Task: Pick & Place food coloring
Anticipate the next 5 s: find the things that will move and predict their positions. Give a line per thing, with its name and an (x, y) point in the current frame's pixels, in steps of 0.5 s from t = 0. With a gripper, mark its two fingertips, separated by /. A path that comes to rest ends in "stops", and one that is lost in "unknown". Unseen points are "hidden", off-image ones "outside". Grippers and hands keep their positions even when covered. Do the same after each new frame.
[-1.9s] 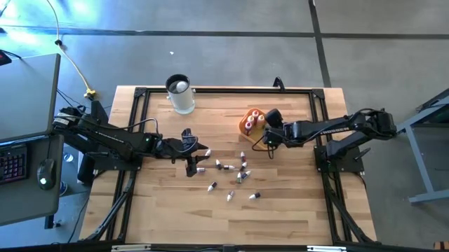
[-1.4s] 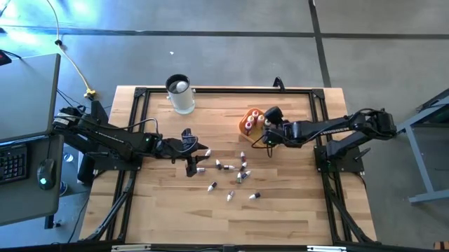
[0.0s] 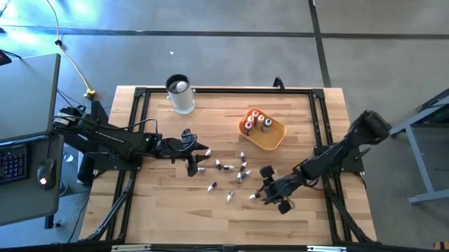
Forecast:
small black food coloring bottle: (255, 196) (255, 197) (257, 183) (271, 135) stops
small brown food coloring bottle: (229, 167) (229, 167) (229, 167) (229, 167) (229, 167) (229, 167) (229, 167) hidden hidden hidden (237, 162)
robot's left gripper: (209, 148)/(211, 156) (209, 148)/(211, 156) (209, 148)/(211, 156) (209, 148)/(211, 155) (211, 150)/(214, 157) (223, 155)/(225, 161) (232, 163)/(233, 171) (232, 163)/(233, 171) (229, 165)/(231, 172) stops
robot's right gripper: (261, 200)/(258, 194) (257, 199)/(255, 193) (256, 185)/(255, 182) (271, 137)/(272, 134) (267, 141)/(269, 134) (257, 162)/(257, 154) (263, 174)/(262, 167) (272, 174)/(271, 167) (272, 175)/(271, 167) (273, 178)/(272, 170) (287, 174)/(286, 167)

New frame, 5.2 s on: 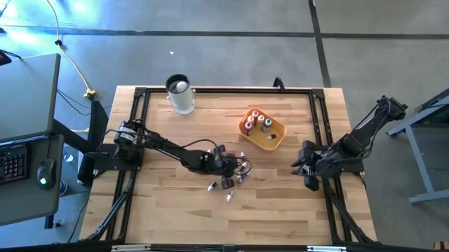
small brown food coloring bottle: (237, 162) (257, 130) hidden (261, 132) stops
small blue food coloring bottle: (246, 174) (246, 174) (246, 174) (246, 174) (246, 174) (246, 174) (246, 174) (246, 174) (263, 133) (265, 134) (266, 137)
robot's left gripper: (235, 164)/(235, 167) (257, 129)/(259, 133) (258, 130)/(260, 135) (255, 133)/(258, 140) (223, 145)/(226, 152) (208, 156)/(211, 163) (208, 156)/(211, 163) (208, 156)/(211, 163) (208, 156)/(211, 163) (208, 156)/(212, 163) (204, 165)/(207, 171)
robot's right gripper: (291, 173)/(291, 167) (299, 180)/(299, 174) (299, 180)/(299, 174) (291, 181)/(290, 175) (265, 184)/(263, 177) (250, 181)/(248, 175) (246, 179)/(244, 173) (245, 177)/(244, 173) (259, 135)/(260, 131) (267, 135)/(269, 130) (264, 147)/(265, 140)

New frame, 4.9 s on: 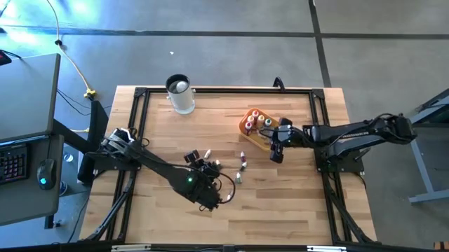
robot's left gripper: (208, 162)/(211, 168) (198, 167)/(200, 173) (201, 165)/(202, 171) (203, 167)/(205, 173) (219, 167)/(219, 170) (264, 135)/(265, 138) (264, 124)/(267, 130) (255, 136)/(258, 144) (213, 153)/(217, 161) (216, 179)/(220, 185) (209, 182)/(214, 187)
robot's right gripper: (264, 143)/(266, 136) (264, 149)/(265, 143) (264, 149)/(265, 143) (264, 159)/(264, 153) (279, 186)/(278, 183) (293, 191)/(291, 188) (293, 190)/(291, 187) (277, 184)/(276, 181) (251, 191)/(249, 185) (243, 184)/(241, 174) (243, 185)/(240, 176)

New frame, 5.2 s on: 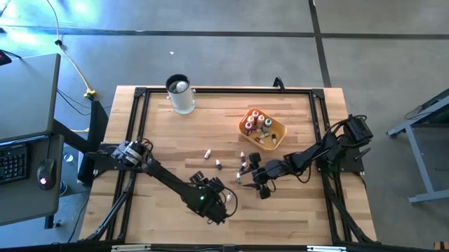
robot's left gripper: (212, 183)/(216, 189) (212, 180)/(215, 187) (210, 179)/(212, 186) (214, 181)/(218, 188) (215, 185)/(218, 190) (239, 170)/(241, 173) (263, 131)/(265, 134) (263, 124)/(267, 130) (257, 123)/(260, 130) (213, 130)/(218, 137) (202, 148)/(207, 155)
robot's right gripper: (243, 185)/(240, 176) (243, 187)/(240, 178) (243, 187)/(240, 178) (243, 187)/(240, 178) (249, 191)/(245, 181) (288, 180)/(283, 173) (296, 173)/(292, 167) (295, 172)/(291, 166) (274, 177)/(271, 171) (253, 186)/(251, 180) (236, 206)/(232, 201)

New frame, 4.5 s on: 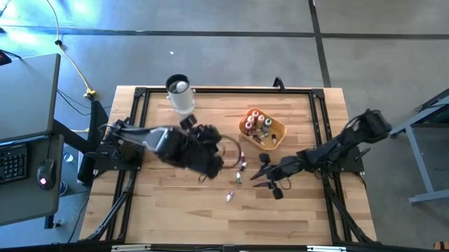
small purple food coloring bottle: (230, 196) (230, 196) hidden (234, 178) hidden hidden hidden hidden (247, 163) stops
small green food coloring bottle: (239, 178) hidden hidden hidden hidden hidden hidden hidden (251, 180) stops
small dark food coloring bottle: (243, 167) (243, 167) (243, 167) hidden hidden hidden hidden hidden (249, 156) stops
robot's left gripper: (213, 130)/(218, 137) (202, 148)/(207, 155) (193, 146)/(198, 152) (192, 148)/(197, 154) (193, 149)/(199, 154) (193, 148)/(199, 154) (193, 149)/(199, 154) (193, 149)/(199, 155) (197, 150)/(202, 155) (190, 151)/(196, 153) (205, 143)/(210, 147)
robot's right gripper: (253, 186)/(251, 180) (236, 206)/(232, 201) (230, 199)/(227, 194) (233, 182)/(231, 176) (231, 187)/(228, 182) (231, 183)/(228, 178) (235, 178)/(232, 173) (243, 175)/(240, 170) (250, 177)/(248, 172) (270, 171)/(268, 164) (284, 162)/(283, 155)

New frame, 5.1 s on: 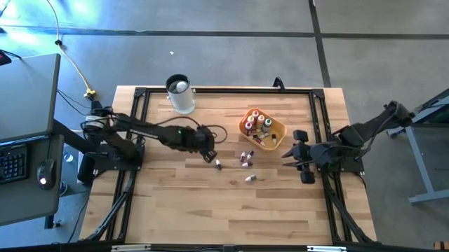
small pale-label food coloring bottle: hidden hidden hidden hidden hidden hidden (227, 146) (253, 141) hidden hidden (273, 144)
robot's left gripper: (205, 142)/(210, 146) (209, 141)/(213, 145) (206, 151)/(210, 154) (205, 155)/(209, 159) (206, 153)/(210, 157) (207, 153)/(210, 156) (229, 149)/(231, 151) (257, 139)/(259, 141) (270, 130)/(273, 134) (271, 132)/(274, 137) (252, 130)/(255, 137)
robot's right gripper: (283, 164)/(282, 158) (278, 170)/(276, 164) (278, 170)/(276, 164) (278, 170)/(276, 164) (278, 170)/(276, 164) (278, 170)/(276, 164) (278, 170)/(276, 164) (277, 170)/(276, 164) (277, 170)/(276, 164) (278, 173)/(276, 167) (262, 191)/(259, 185)

